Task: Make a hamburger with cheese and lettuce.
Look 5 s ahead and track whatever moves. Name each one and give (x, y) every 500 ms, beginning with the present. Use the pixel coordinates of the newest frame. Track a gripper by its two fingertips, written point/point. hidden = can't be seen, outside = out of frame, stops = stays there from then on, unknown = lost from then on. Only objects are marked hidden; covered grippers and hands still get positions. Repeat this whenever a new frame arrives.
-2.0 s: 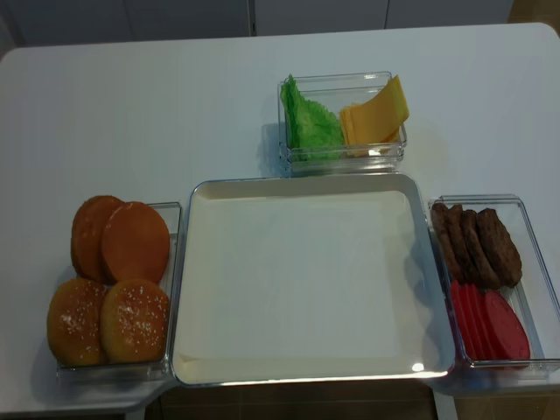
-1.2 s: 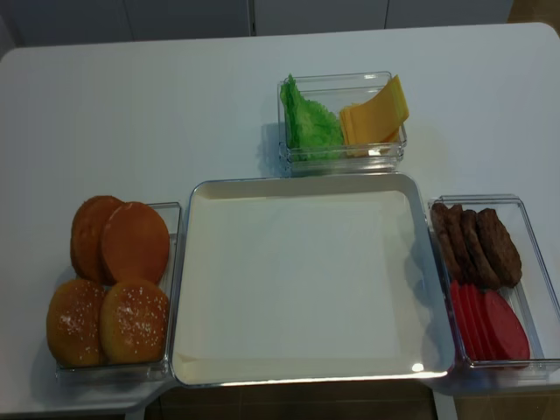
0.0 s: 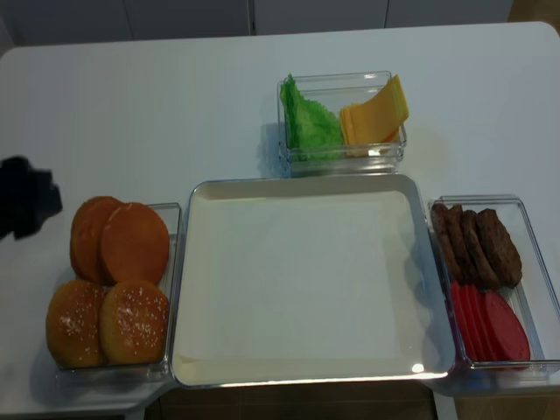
plain bottom bun: (99, 240) (99, 240) (99, 240) (99, 240) (99, 240) (99, 240) (99, 240) (99, 240) (98, 239) (97, 238) (110, 228)
black robot gripper: (59, 210)/(58, 194) (72, 182)/(74, 167) (79, 202)/(84, 189) (86, 214)/(93, 203) (92, 219)/(100, 207) (95, 220)/(104, 207) (95, 220)/(104, 207) (99, 222)/(106, 208) (100, 222)/(106, 210) (98, 220)/(104, 208) (111, 212)/(117, 200)

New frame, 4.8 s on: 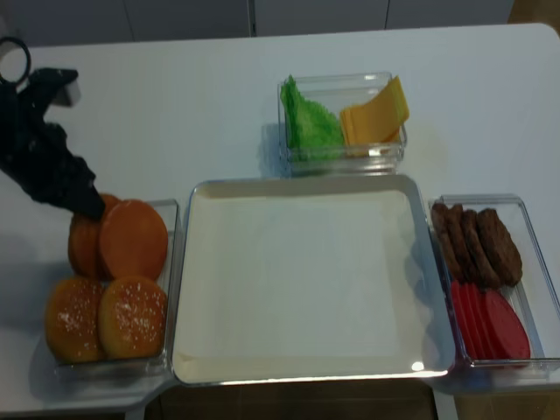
plain bottom bun: (96, 237) (124, 219) (153, 200) (181, 182) (256, 207) hidden hidden hidden hidden hidden hidden
black robot gripper: (98, 219)/(103, 207) (124, 204)/(131, 191) (150, 189)/(159, 175) (177, 174)/(187, 159) (260, 209)/(270, 197) (295, 230)/(302, 222) (293, 250)/(300, 243) (291, 262)/(298, 255) (291, 266)/(298, 259) stops

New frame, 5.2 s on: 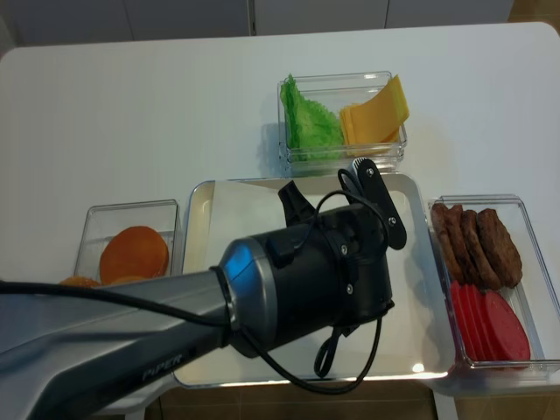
black robot gripper: (291, 268)/(298, 261) (292, 269)/(299, 262) (292, 271)/(299, 263) (294, 272)/(301, 260) (296, 263)/(303, 245) (275, 207)/(289, 186) (197, 199)/(209, 171) (87, 218)/(93, 182) (21, 229)/(24, 188) outside outside

